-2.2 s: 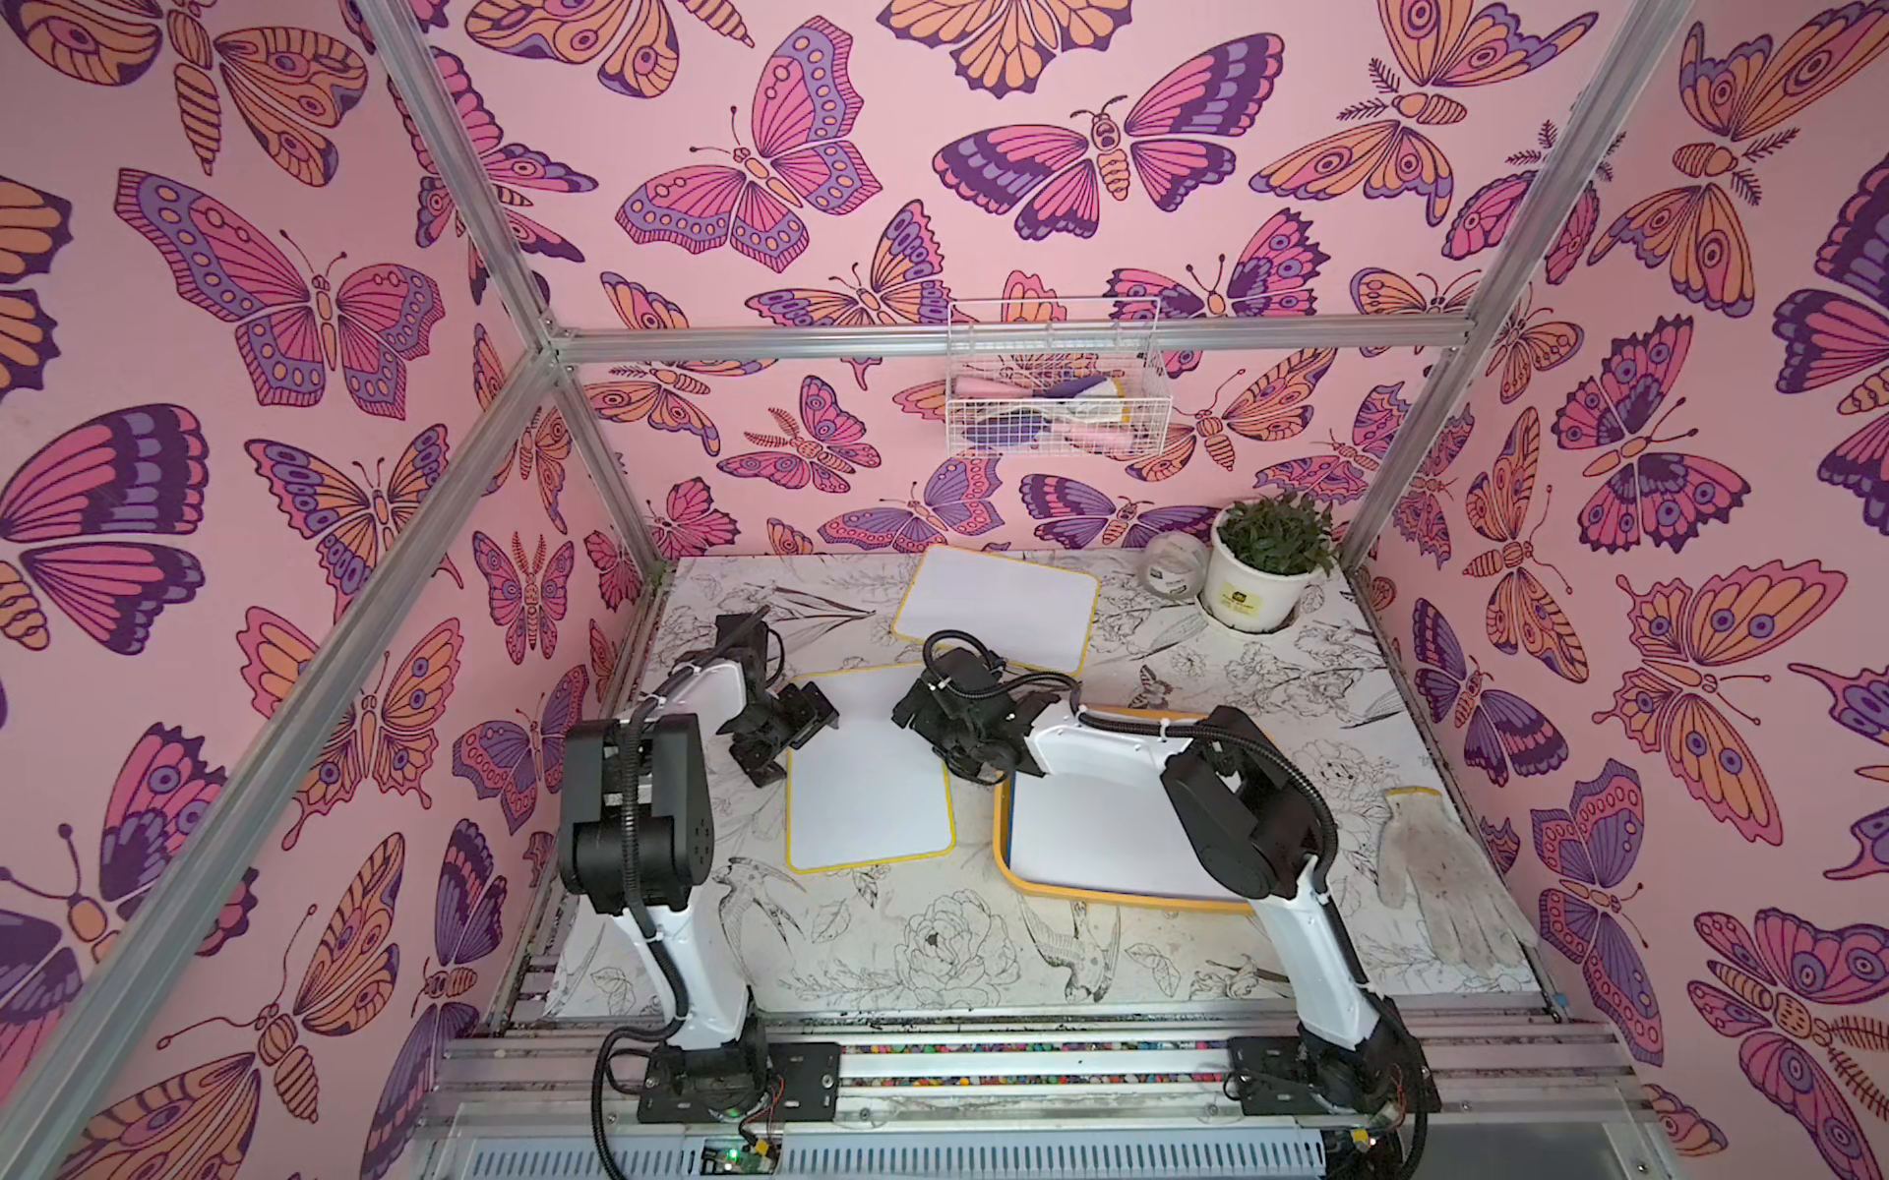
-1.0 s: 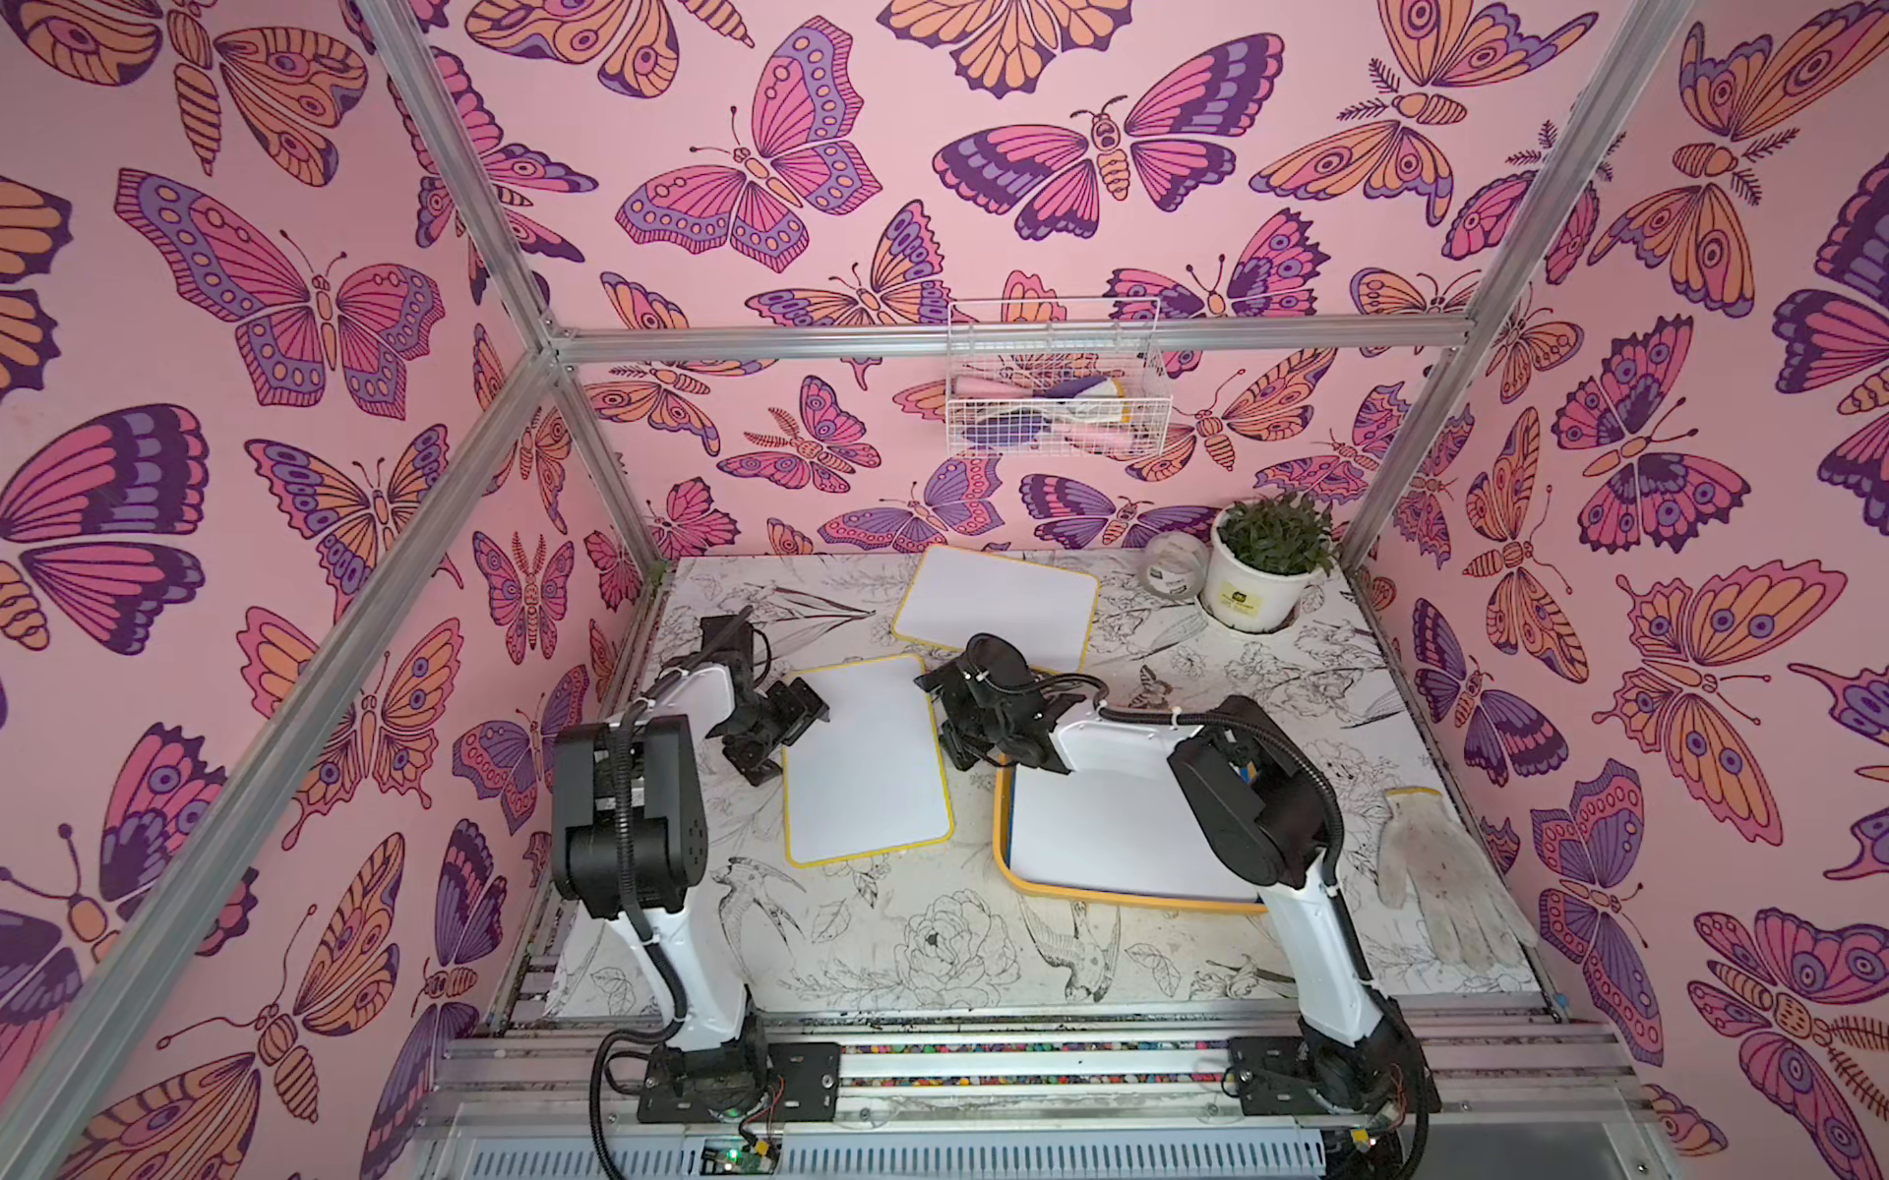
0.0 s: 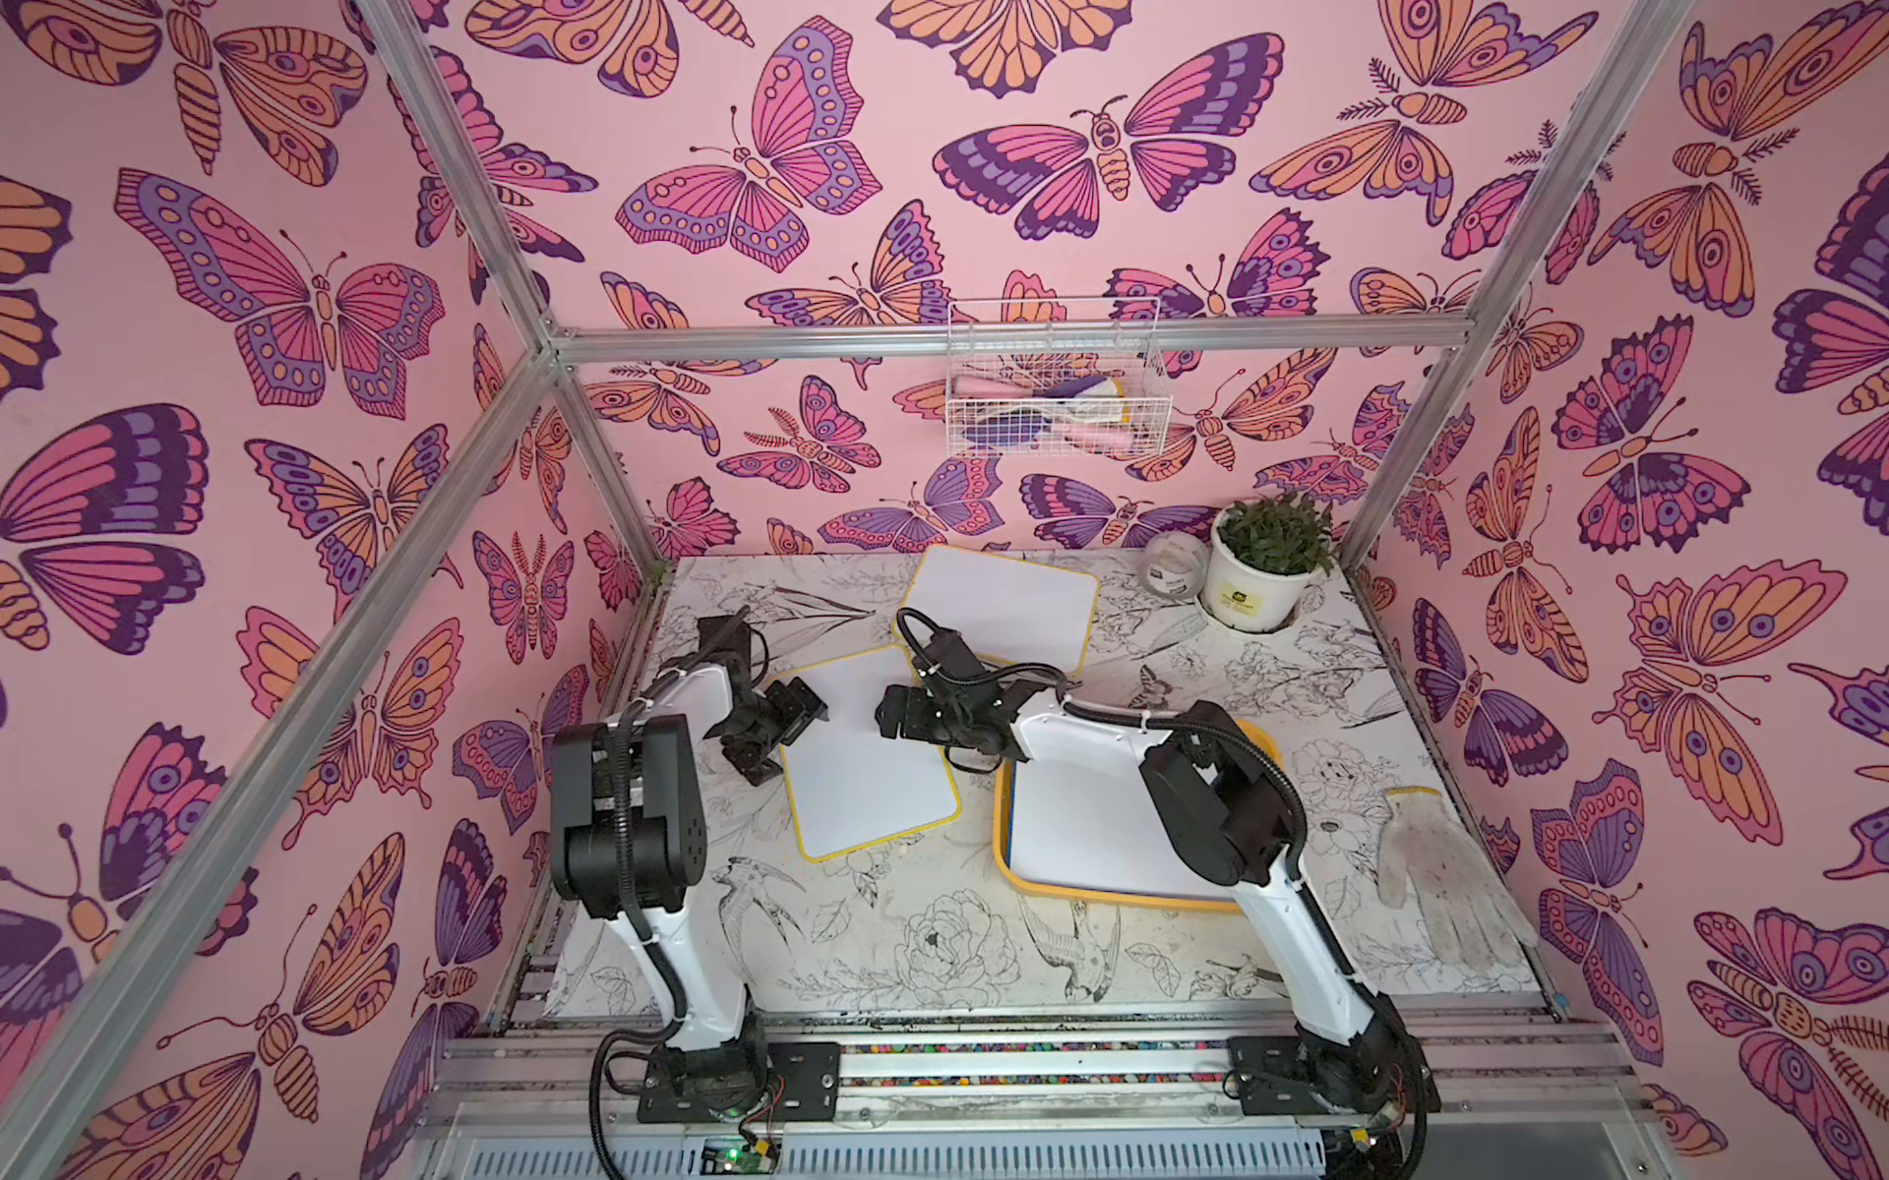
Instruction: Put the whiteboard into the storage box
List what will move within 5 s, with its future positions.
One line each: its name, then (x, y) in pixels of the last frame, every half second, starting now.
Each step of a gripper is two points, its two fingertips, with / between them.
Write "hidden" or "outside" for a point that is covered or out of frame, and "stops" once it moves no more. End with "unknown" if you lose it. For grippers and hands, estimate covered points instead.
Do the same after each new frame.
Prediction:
robot's right gripper: (876, 714)/(932, 722) (879, 708)/(931, 727) (900, 683)/(933, 727) (909, 672)/(932, 721) (898, 690)/(939, 726) (883, 742)/(943, 737) (883, 748)/(941, 750) (889, 732)/(934, 767) (888, 720)/(919, 763) (886, 706)/(914, 742) (881, 692)/(900, 715)

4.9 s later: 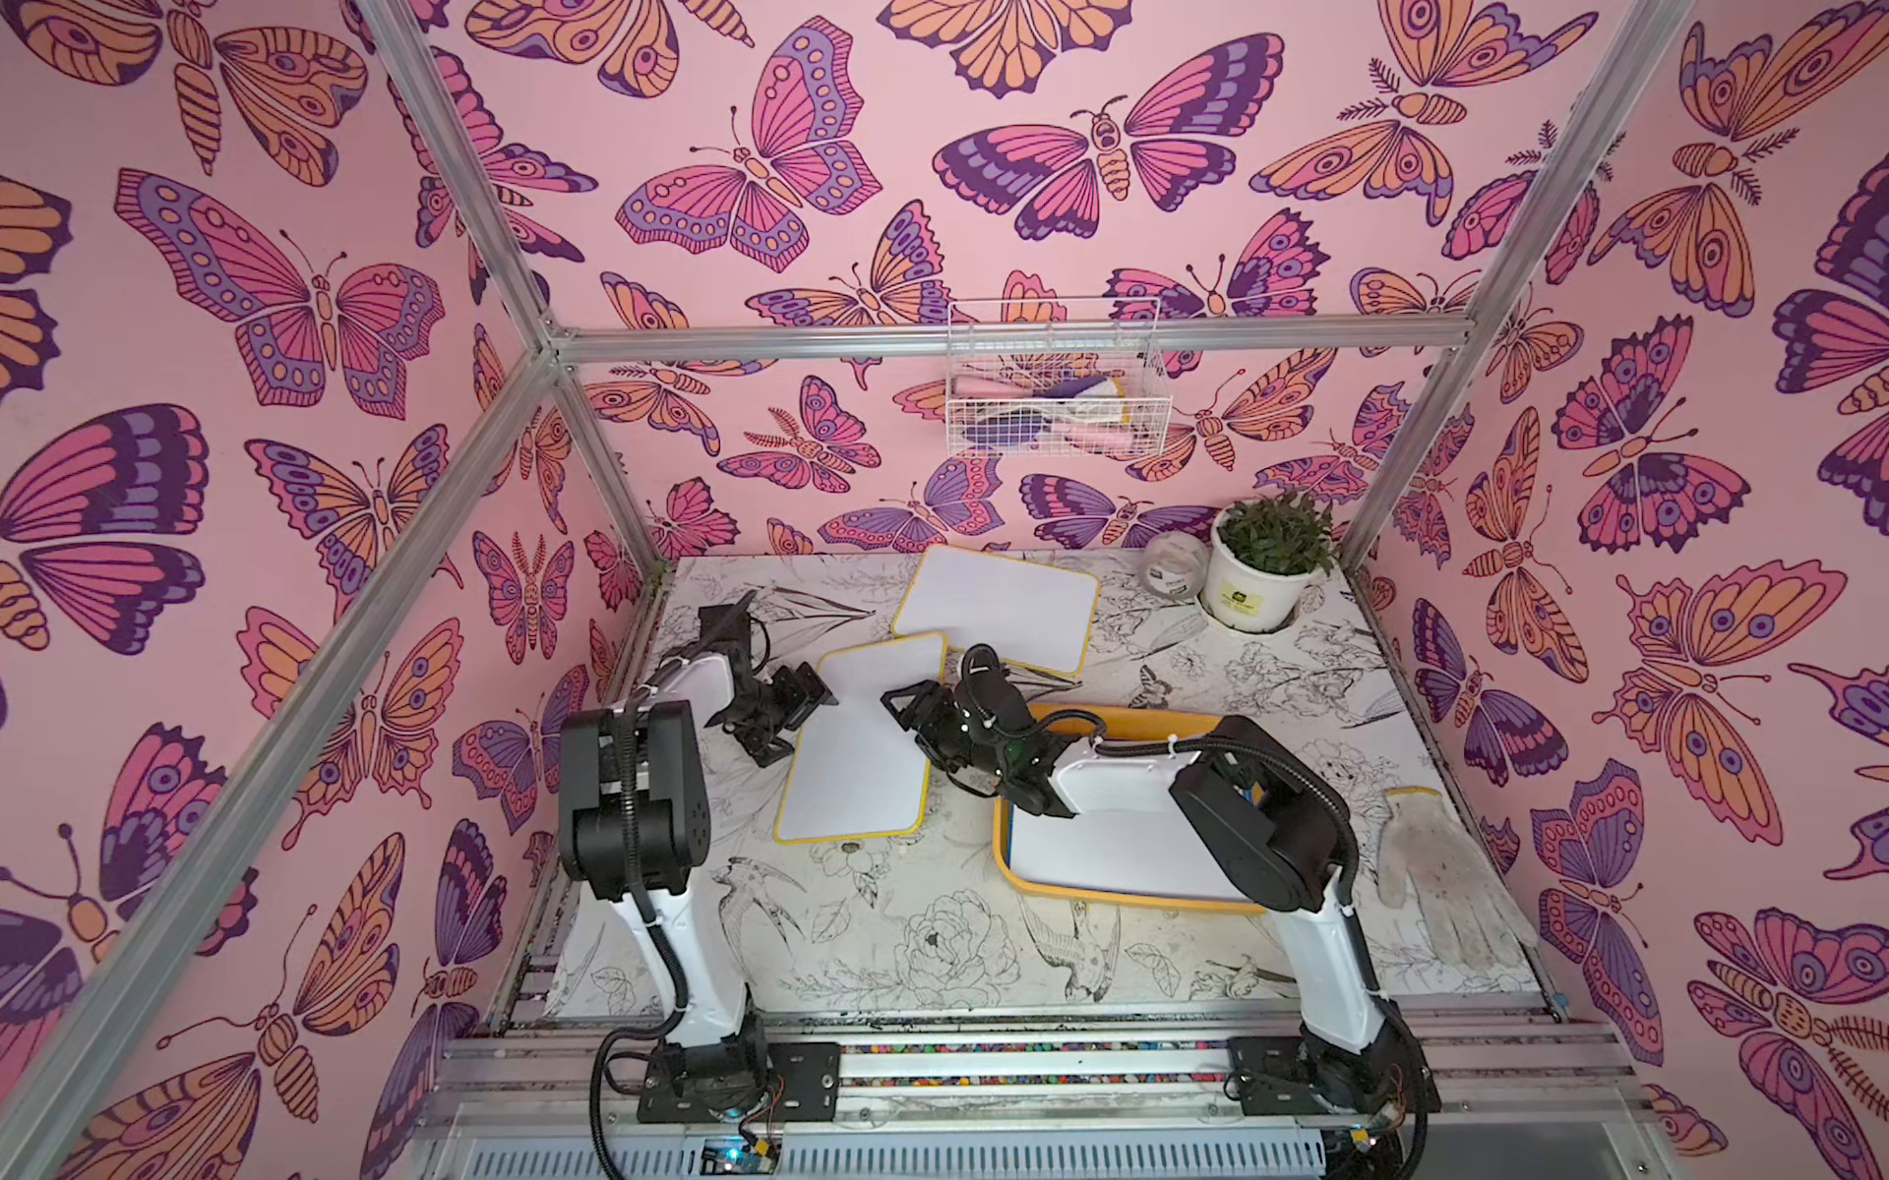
yellow-framed whiteboard: (865, 737) (853, 732) (860, 737) (960, 712) (1084, 681) (1207, 649) (1244, 693) (1243, 703) (1201, 709) (1100, 713) (1032, 706)
yellow storage box: (1142, 808) (1142, 808) (1142, 808) (1142, 808) (1142, 808) (1142, 808) (1142, 808) (1116, 809) (1008, 811) (898, 793) (870, 766)
robot's left gripper: (794, 749)/(836, 704) (794, 749)/(834, 702) (793, 749)/(833, 702) (785, 754)/(827, 705) (808, 705)/(863, 674) (907, 724)/(968, 725) (959, 763)/(1006, 768) (992, 770)/(998, 770) (855, 815)/(861, 813) (778, 854)/(782, 849) (780, 844)/(783, 838)
robot's right gripper: (883, 695)/(905, 722) (889, 700)/(897, 709) (901, 715)/(904, 718) (905, 706)/(909, 708) (985, 638)/(989, 640) (1239, 643)/(1244, 646) (1285, 690)/(1290, 693) (1281, 694)/(1286, 697) (1242, 694)/(1247, 697) (1137, 699)/(1141, 701) (1076, 688)/(1079, 691)

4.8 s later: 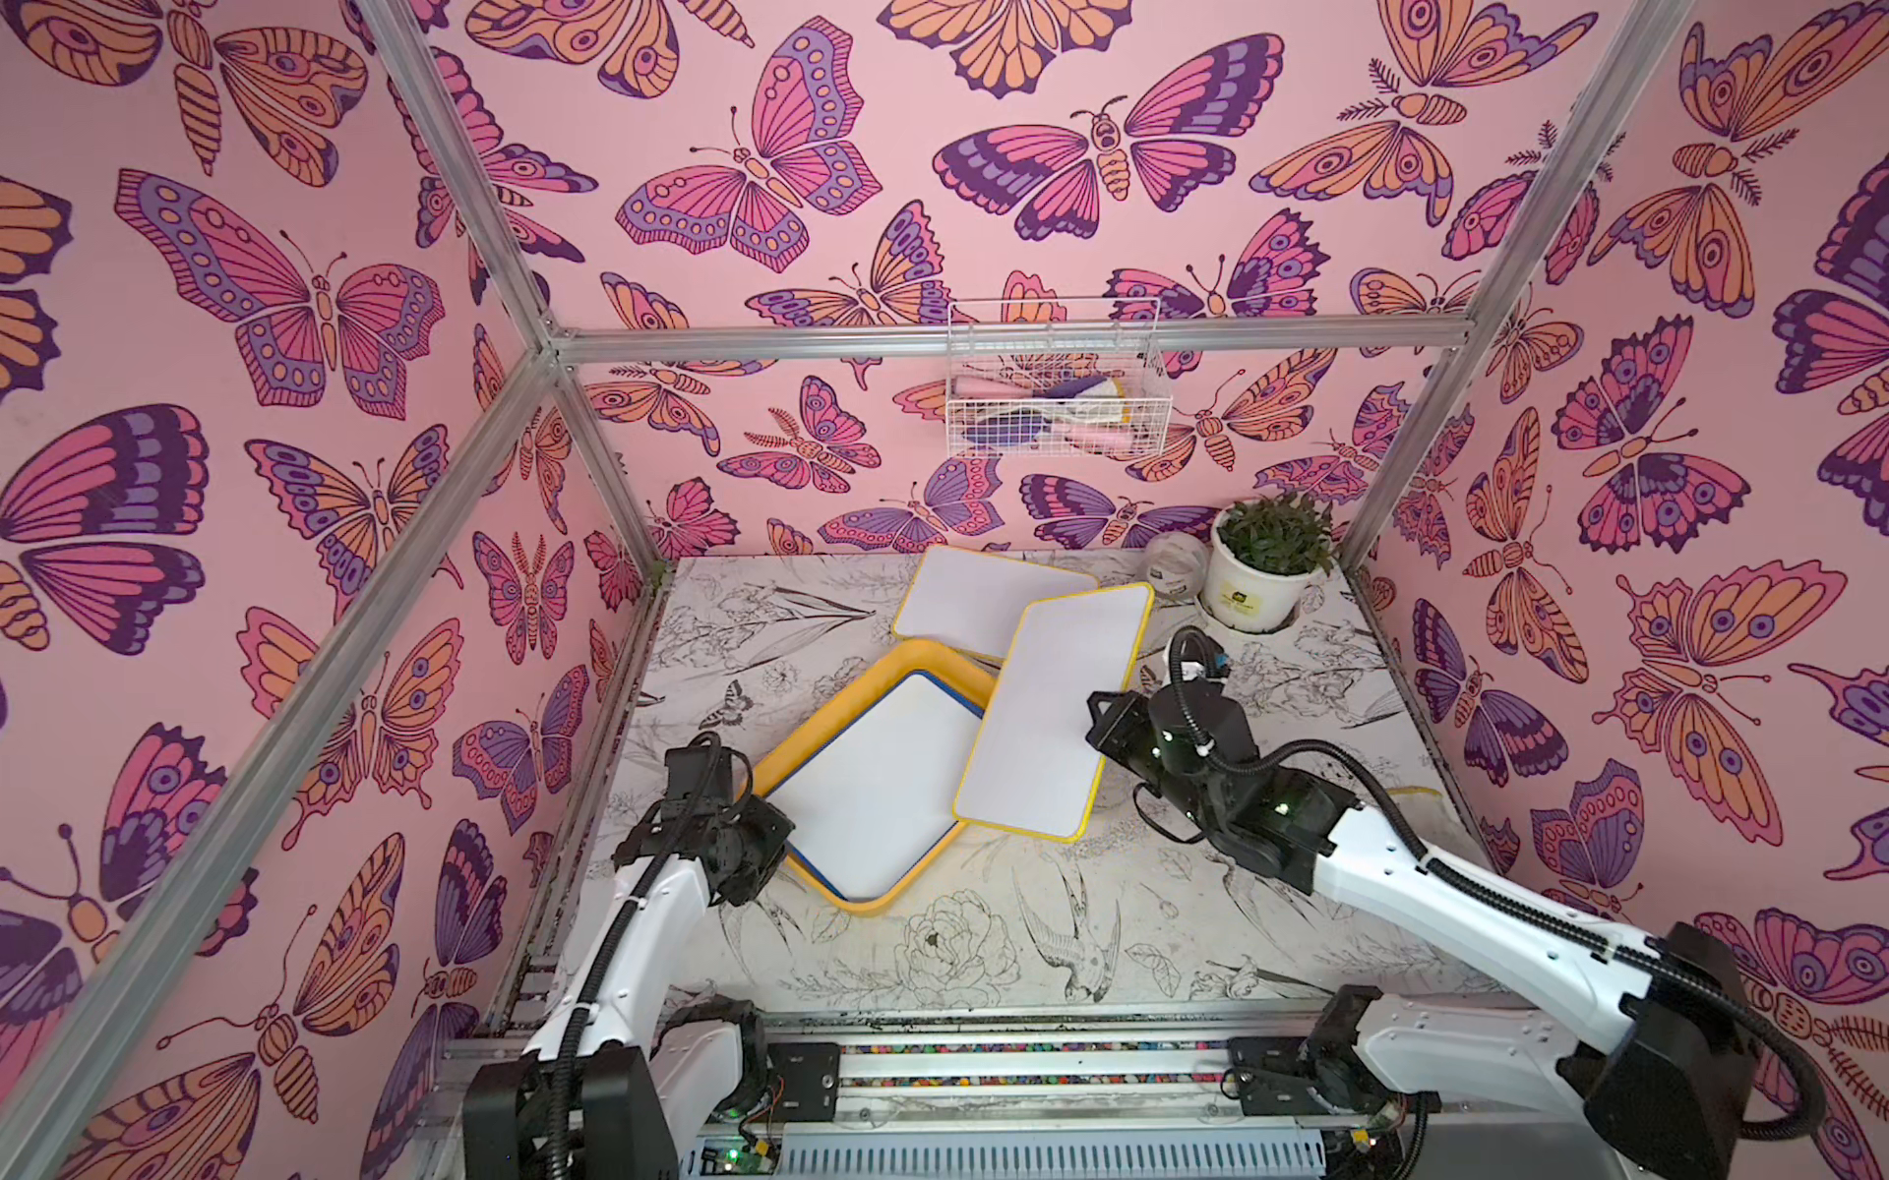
yellow-framed whiteboard: (1054, 711) (1001, 699) (967, 715) (933, 731) (901, 743) (878, 742) (873, 749) (870, 759) (869, 760) (868, 761) (850, 764)
robot's left gripper: (777, 849)/(781, 843) (778, 846)/(780, 840) (772, 875)/(796, 820) (735, 802)/(786, 744) (746, 716)/(817, 681) (753, 715)/(823, 688) (743, 720)/(810, 690) (737, 726)/(804, 695) (739, 730)/(805, 699) (762, 740)/(823, 711) (761, 740)/(823, 711)
robot's right gripper: (1092, 695)/(1096, 697) (1044, 684)/(1047, 687) (998, 689)/(1001, 693) (971, 703)/(975, 707) (948, 730)/(951, 733) (919, 727)/(922, 730) (911, 728)/(927, 749) (898, 733)/(944, 777) (959, 716)/(1009, 748) (979, 704)/(1022, 718) (935, 706)/(976, 712)

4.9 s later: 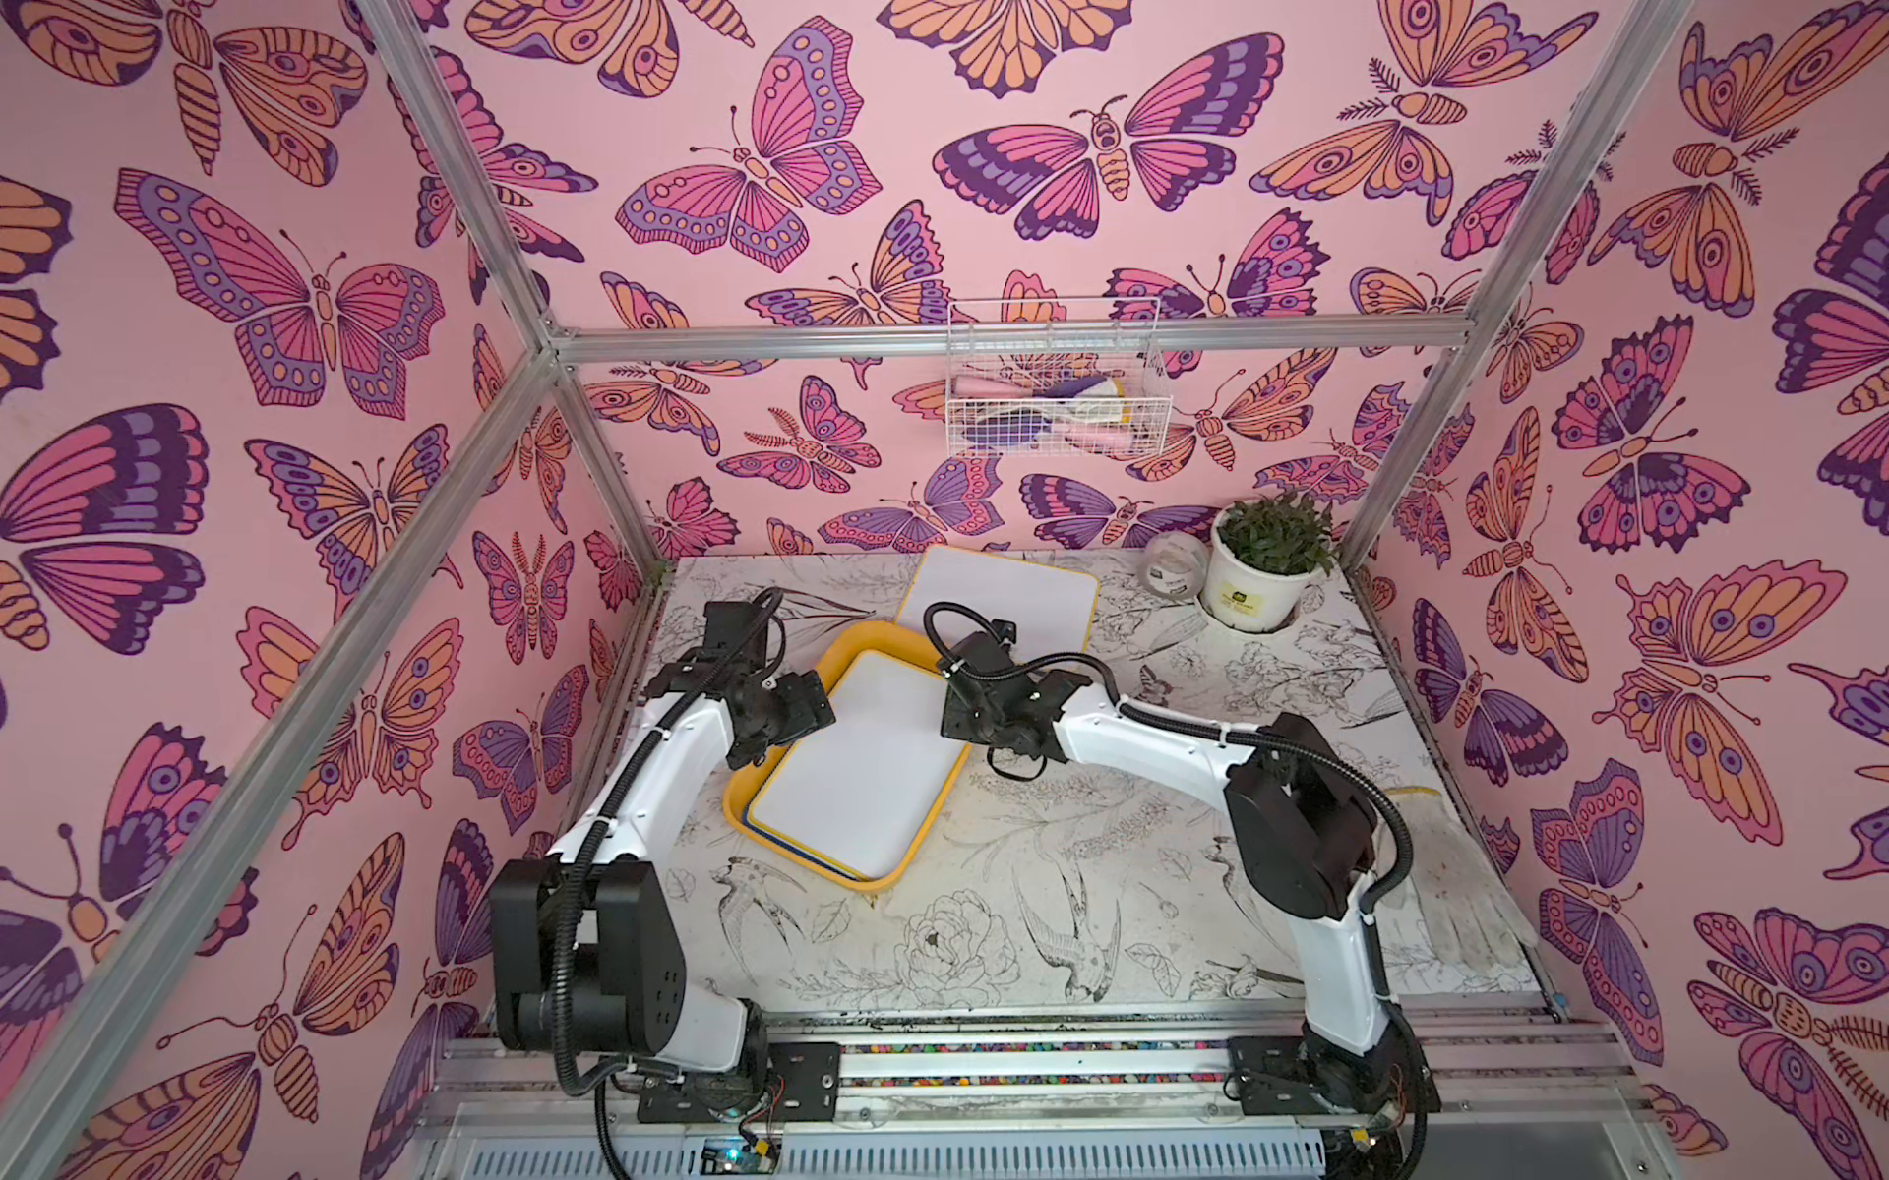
yellow-framed whiteboard: (862, 761) (803, 776) stops
yellow-framed whiteboard: (998, 608) (998, 608) (998, 608) (998, 608) (998, 608) (1000, 615) (1018, 694) (1028, 730) stops
yellow storage box: (859, 755) (797, 764) stops
robot's left gripper: (762, 740)/(823, 711) (753, 741)/(815, 710) (776, 740)/(838, 712) (844, 729)/(911, 721) (850, 728)/(918, 724) (848, 727)/(916, 724) (841, 724)/(910, 719) (857, 741)/(925, 734) (932, 777)/(1005, 763) (950, 765)/(1016, 739) (947, 763)/(1007, 732)
robot's right gripper: (947, 710)/(988, 717) (874, 707)/(919, 704) (995, 636)/(1052, 635) (1017, 648)/(1073, 647) (1018, 665)/(1072, 664) (1021, 673)/(1072, 678) (1011, 763)/(1062, 777) (1040, 722)/(1103, 739) (1098, 702)/(1164, 719) (1084, 704)/(1144, 721) (1071, 708)/(1128, 725)

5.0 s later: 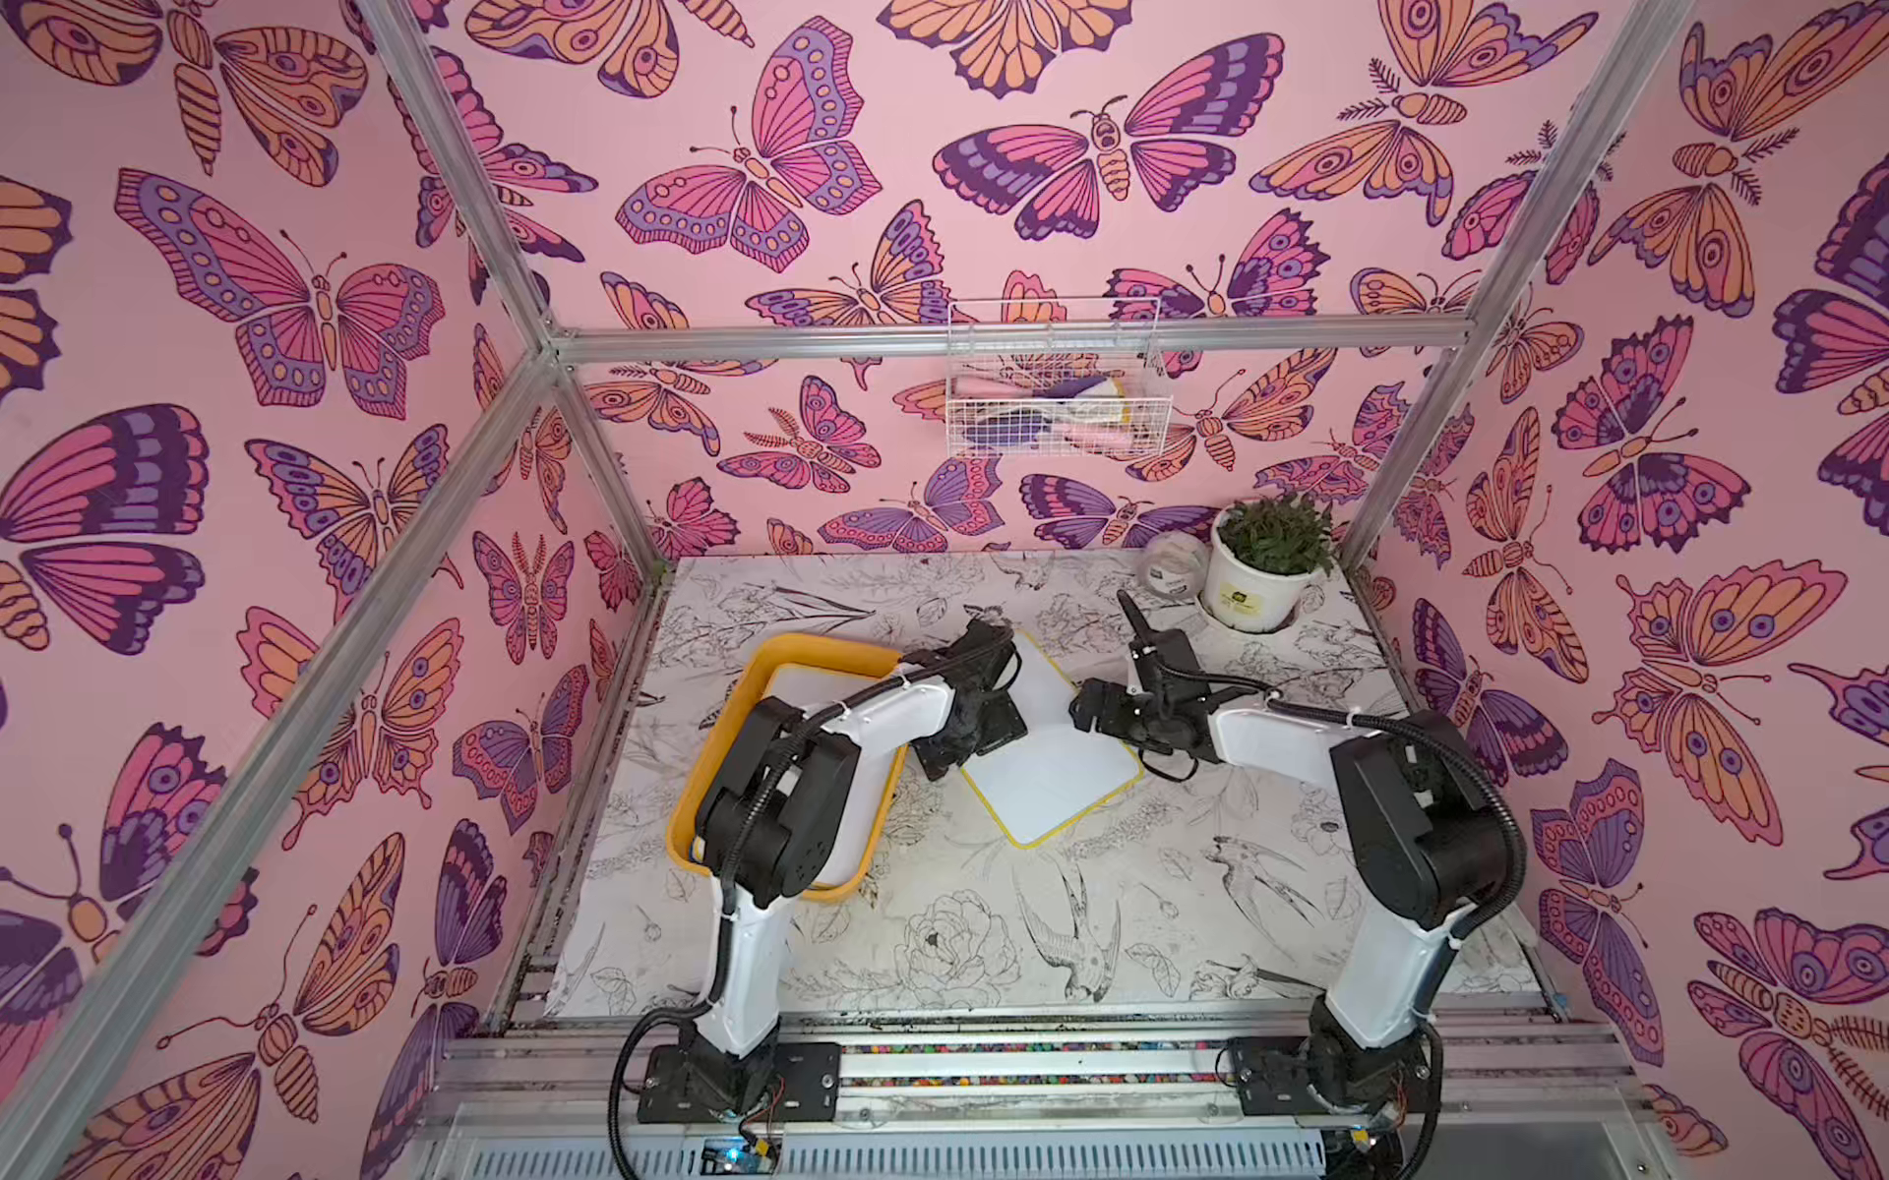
yellow-framed whiteboard: (1027, 735) (1033, 743) (1040, 758) stops
robot's right gripper: (1071, 708)/(1128, 725) (1068, 751)/(1124, 773) (1082, 780)/(1144, 805) (1102, 768)/(1168, 792) (1063, 766)/(1130, 781) (1053, 764)/(1118, 781) (1064, 755)/(1118, 790) (1094, 744)/(1122, 800) (1111, 740)/(1123, 802) (1099, 743)/(1131, 797) (1070, 761)/(1130, 788)

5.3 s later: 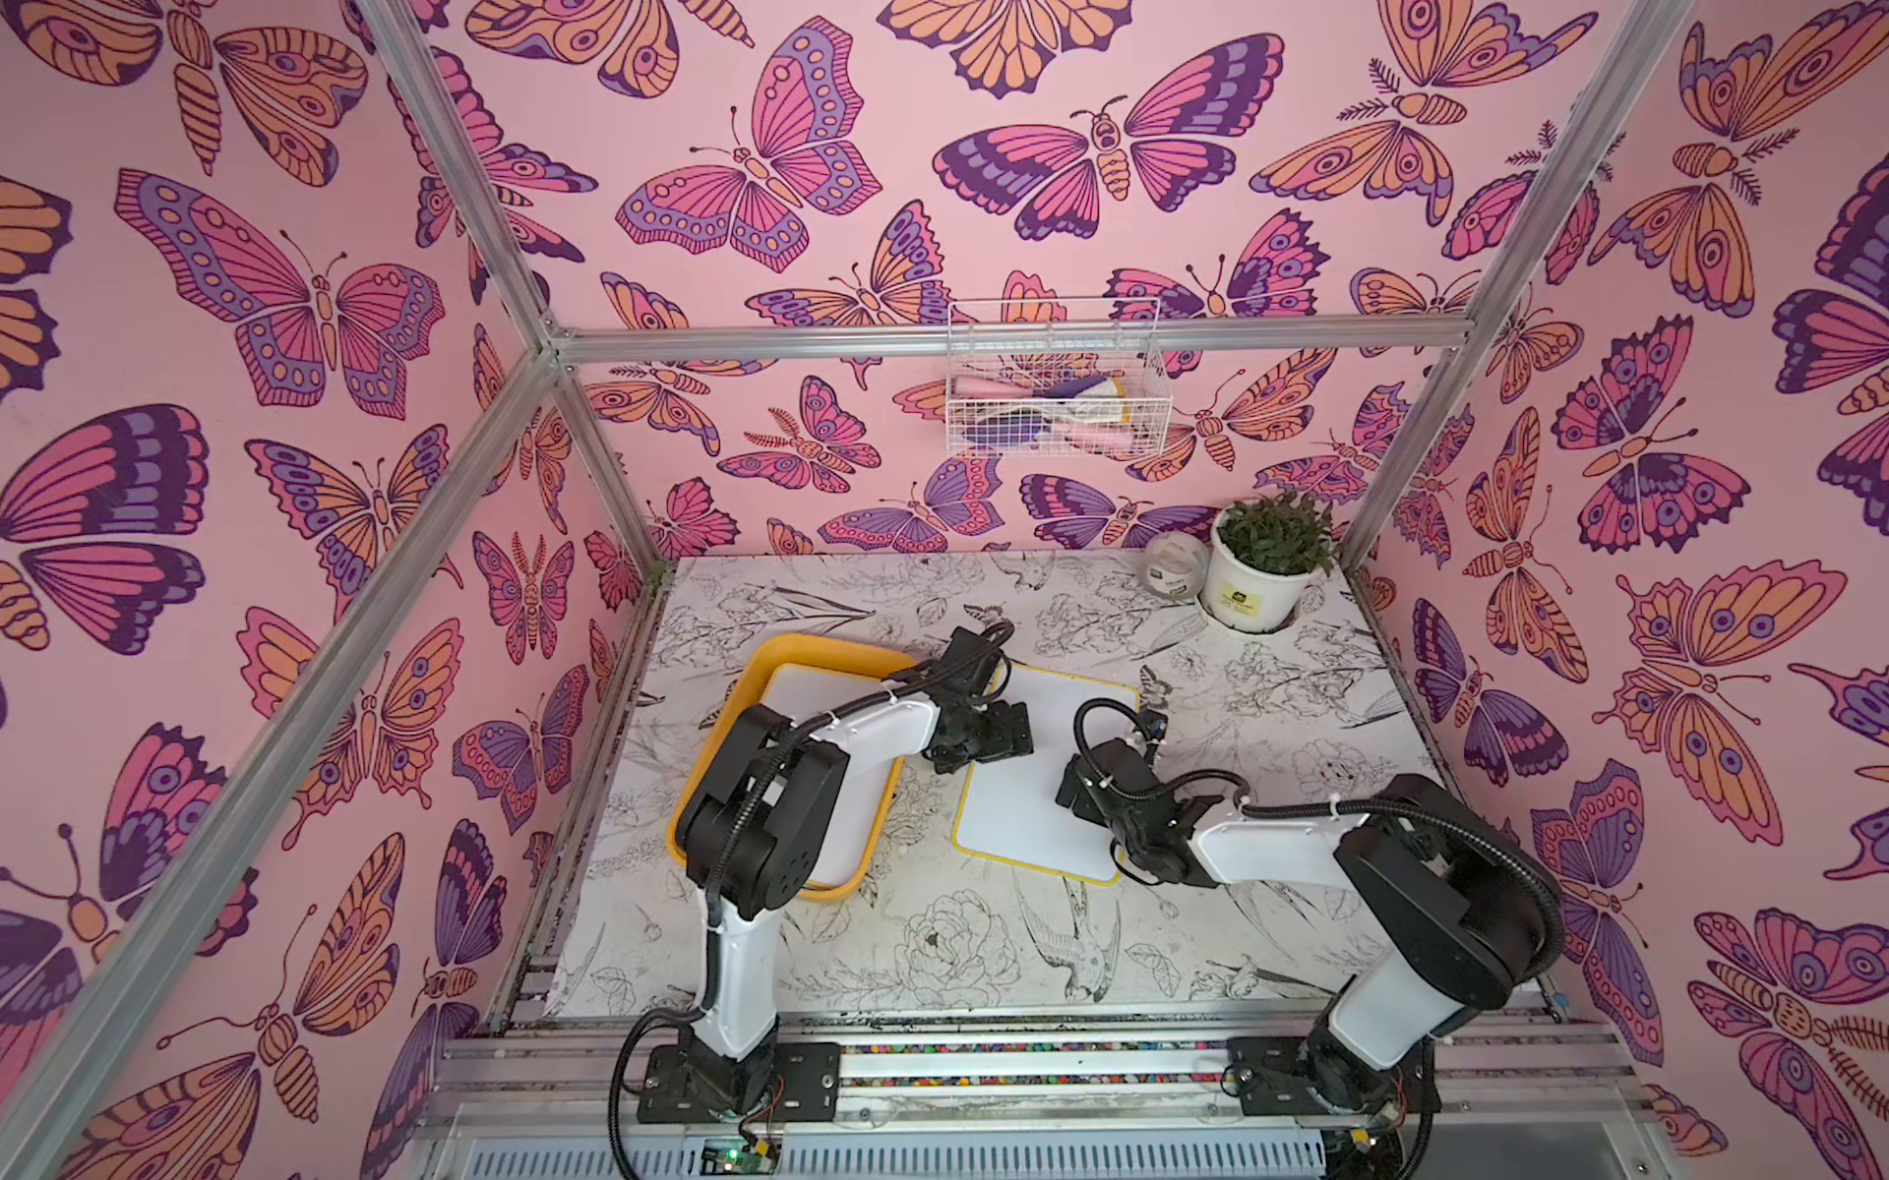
robot's right gripper: (1067, 770)/(1127, 792) (1079, 752)/(1121, 793) (1112, 757)/(1124, 817) (1105, 731)/(1116, 786) (1070, 754)/(1121, 785) (1066, 751)/(1118, 780) (1102, 721)/(1114, 772) (1110, 727)/(1113, 778) (1094, 766)/(1135, 806) (1112, 779)/(1173, 801) (1092, 795)/(1159, 812)

